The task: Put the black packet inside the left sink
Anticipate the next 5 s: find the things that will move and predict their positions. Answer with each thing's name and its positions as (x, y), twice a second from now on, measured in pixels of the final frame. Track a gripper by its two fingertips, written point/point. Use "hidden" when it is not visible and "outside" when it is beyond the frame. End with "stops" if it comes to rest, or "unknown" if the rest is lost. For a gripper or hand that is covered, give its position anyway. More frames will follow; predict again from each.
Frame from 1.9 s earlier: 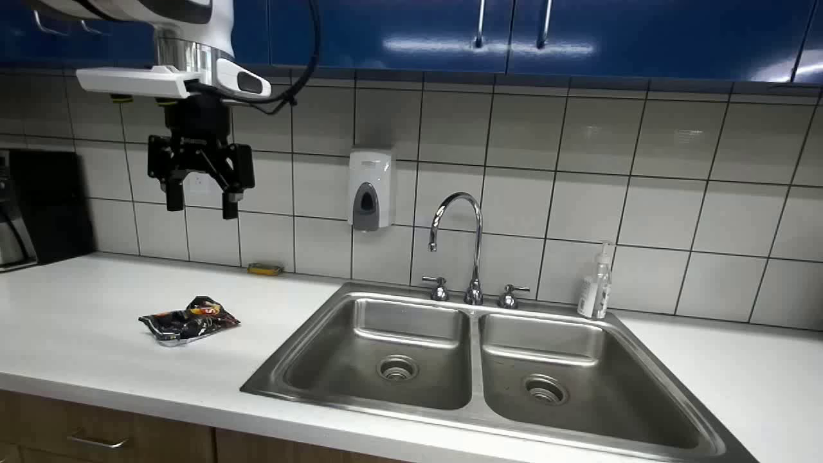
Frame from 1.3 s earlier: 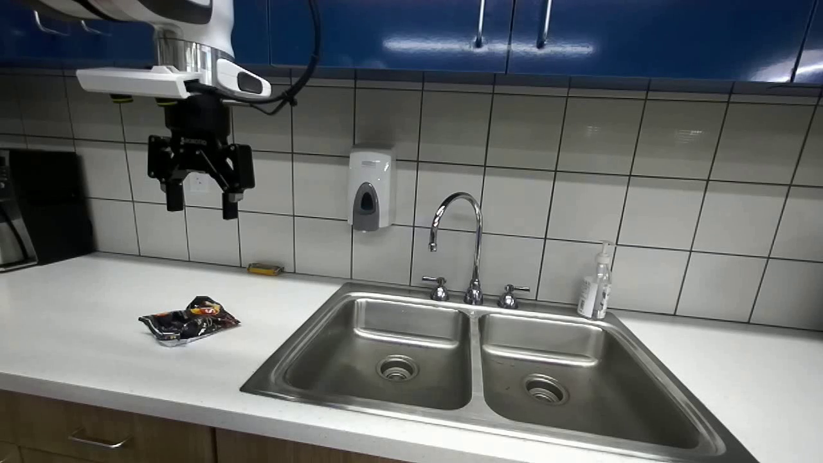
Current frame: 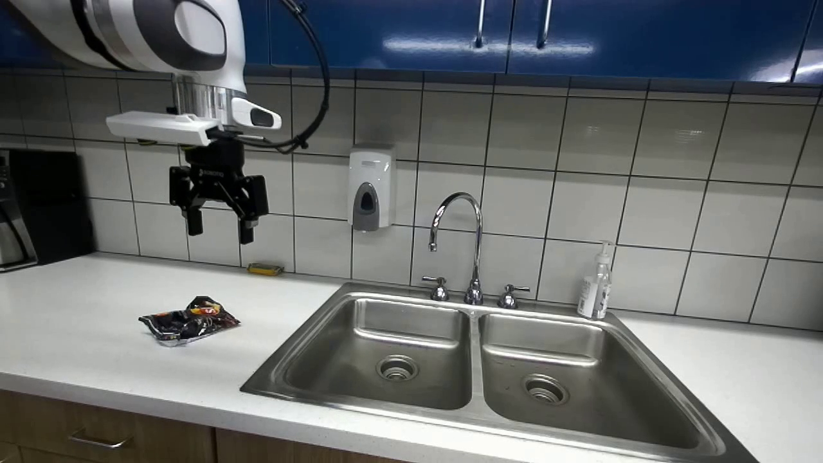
gripper: (248, 242)/(198, 236) (267, 272)/(222, 266) (261, 279)/(219, 273) (245, 284)/(206, 277) (234, 294)/(198, 286) (218, 301)/(186, 291) (208, 311)/(179, 300) (205, 319)/(176, 308) stops

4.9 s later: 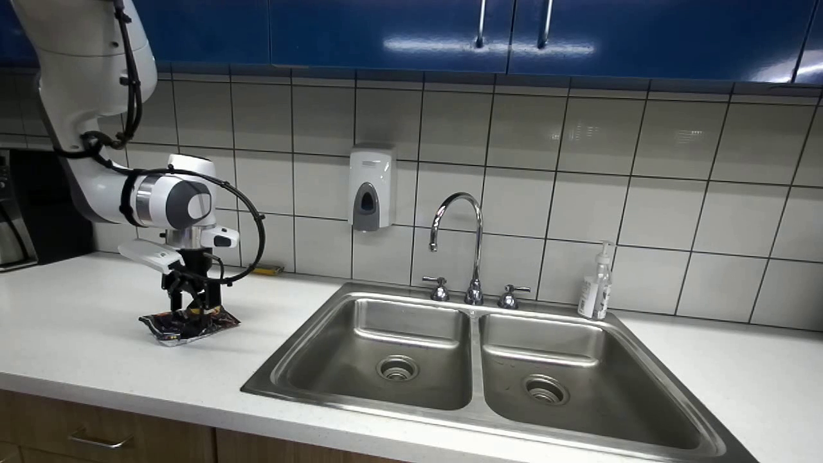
black snack packet: (190, 322) (191, 322) (195, 322) (193, 322) (214, 308) (248, 312) (284, 319) (323, 330) (352, 346) (377, 368) (383, 374)
gripper: (205, 323)/(176, 311) (205, 325)/(177, 314) (201, 322)/(189, 318) (196, 321)/(196, 321) (215, 308)/(215, 308) (248, 301)/(247, 301) (287, 317)/(287, 317) (327, 329)/(327, 329) (354, 345)/(354, 345) (379, 368)/(379, 368) (393, 376)/(393, 376)

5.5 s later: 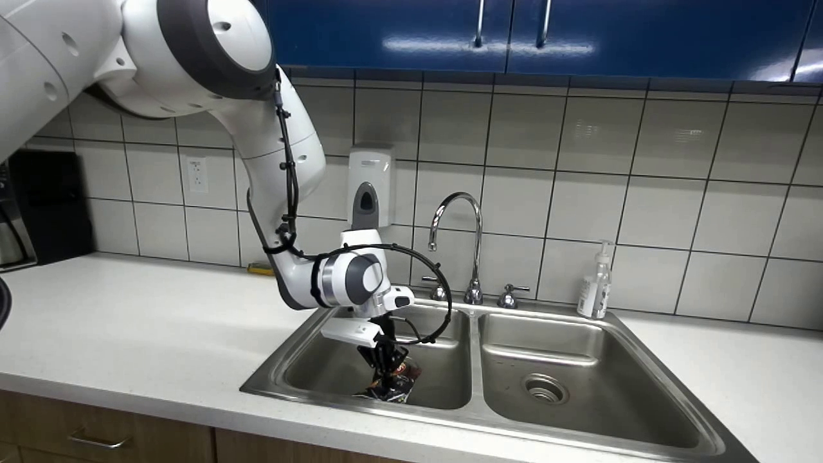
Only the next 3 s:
gripper: (389, 386)/(389, 386) (386, 385)/(384, 385) (393, 371)/(373, 368) (381, 334)/(350, 330) (344, 315)/(312, 311) (296, 315)/(261, 309) (254, 316)/(217, 309)

